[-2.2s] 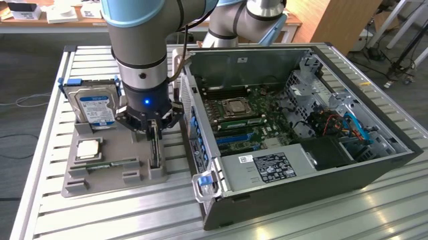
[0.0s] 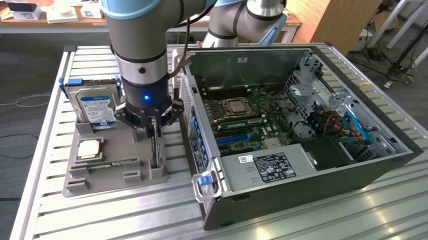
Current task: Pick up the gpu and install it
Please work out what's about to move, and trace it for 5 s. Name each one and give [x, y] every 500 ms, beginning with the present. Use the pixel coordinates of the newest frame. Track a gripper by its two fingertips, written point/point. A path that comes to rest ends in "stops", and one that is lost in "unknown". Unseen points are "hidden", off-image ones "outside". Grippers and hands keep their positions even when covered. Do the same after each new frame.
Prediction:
graphics card: [154, 140] [154, 136] [153, 131] [153, 124] [152, 117] [151, 109] [150, 99] [149, 89] [148, 80] [147, 69] [151, 64]
black two-finger gripper: [150, 137]/[160, 137] [149, 134]/[159, 133] [148, 128]/[158, 128] [147, 122]/[158, 121] [146, 115]/[157, 115] [145, 107]/[156, 107] [144, 98]/[155, 97] [143, 89]/[155, 88] [142, 80]/[154, 79] [140, 70]/[153, 69] [144, 66]/[157, 65]

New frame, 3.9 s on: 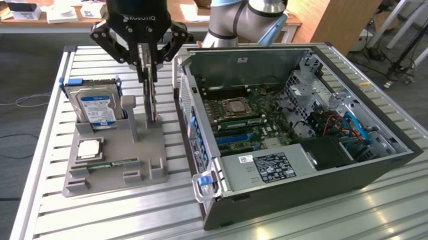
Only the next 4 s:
graphics card: [148, 82] [147, 71] [150, 64] [157, 64] [165, 63] [172, 63] [184, 62] [197, 61] [207, 61]
black two-finger gripper: [142, 82]/[154, 81] [141, 72]/[154, 71] [143, 66]/[156, 65] [150, 65]/[163, 65] [157, 65]/[170, 64] [164, 64]/[177, 63] [176, 63]/[189, 63] [189, 63]/[202, 62] [199, 62]/[212, 61]

